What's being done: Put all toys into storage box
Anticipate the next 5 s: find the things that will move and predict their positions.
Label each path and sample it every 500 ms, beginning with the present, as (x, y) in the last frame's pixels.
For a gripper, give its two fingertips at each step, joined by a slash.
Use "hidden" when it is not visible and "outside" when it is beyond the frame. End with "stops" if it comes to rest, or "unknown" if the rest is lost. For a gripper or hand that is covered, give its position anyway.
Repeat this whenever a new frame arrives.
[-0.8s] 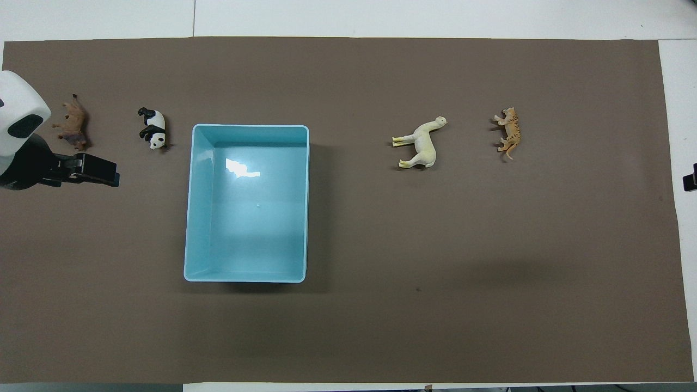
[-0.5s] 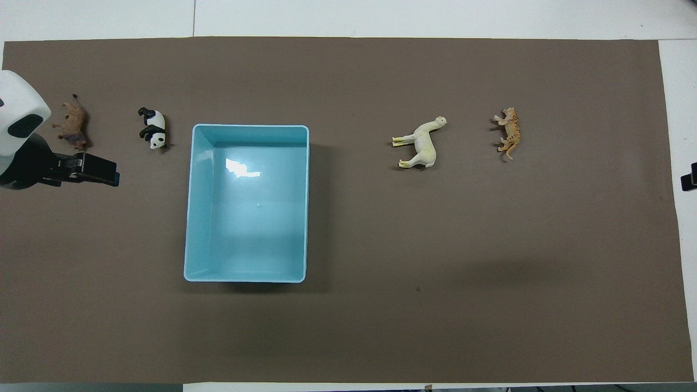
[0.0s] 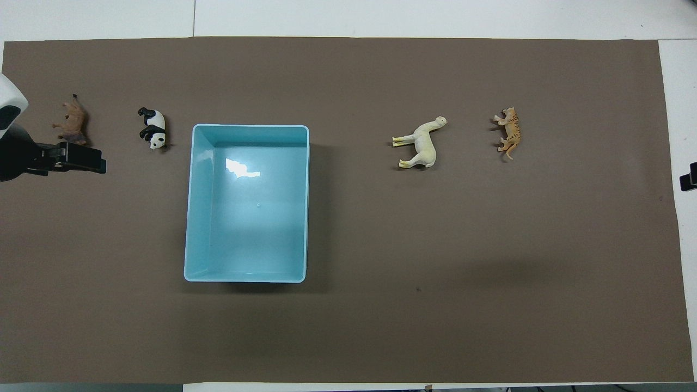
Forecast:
black and white toy panda: (154, 127) (154, 127) (154, 127) (154, 127) (153, 128) (150, 127) (150, 106) (237, 174) (261, 210) (261, 210) hidden
robot's left gripper: (99, 165)/(44, 167) (109, 120)/(57, 122) (144, 107)/(102, 109) (161, 116)/(123, 118) (165, 125)/(133, 126) (154, 119)/(135, 120) (176, 101)/(155, 105) (264, 162)/(236, 166) (159, 108)/(112, 112) (80, 80)/(34, 83) (72, 96)/(30, 96)
robot's right gripper: outside/(687, 184) (681, 168)/(623, 171) (584, 141)/(540, 148) (549, 125)/(511, 134) (532, 117)/(496, 126) (527, 114)/(491, 124) (524, 123)/(491, 132) (515, 125)/(503, 128) (507, 116)/(494, 119) (359, 139)/(343, 142) (258, 190)/(241, 193)

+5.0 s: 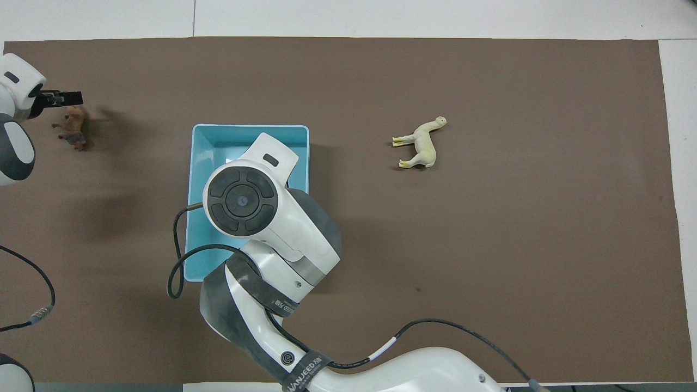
brown toy lion: (73, 125) (73, 125) (67, 124) (93, 106) (183, 138) (228, 180) (231, 199) stops
cream toy llama: (421, 144) (421, 144) hidden hidden (421, 144) (424, 144) hidden hidden (245, 206) stops
robot's left gripper: (72, 95)/(29, 95) (82, 113)/(42, 114) (77, 110)/(64, 110) (101, 91)/(95, 92) (202, 105)/(196, 108) (225, 127)/(190, 138) (178, 136)/(125, 145) (119, 171)/(57, 176) (92, 182)/(30, 184) (107, 184)/(48, 186) (107, 184)/(48, 186)
robot's right gripper: (257, 189)/(241, 192) (291, 195)/(246, 195) (383, 138)/(339, 131) (441, 126)/(401, 124) (448, 143)/(411, 145) (445, 149)/(417, 152) (416, 142)/(395, 143) (282, 170)/(258, 171) (281, 188)/(234, 185) (383, 120)/(331, 112) (534, 85)/(484, 83)

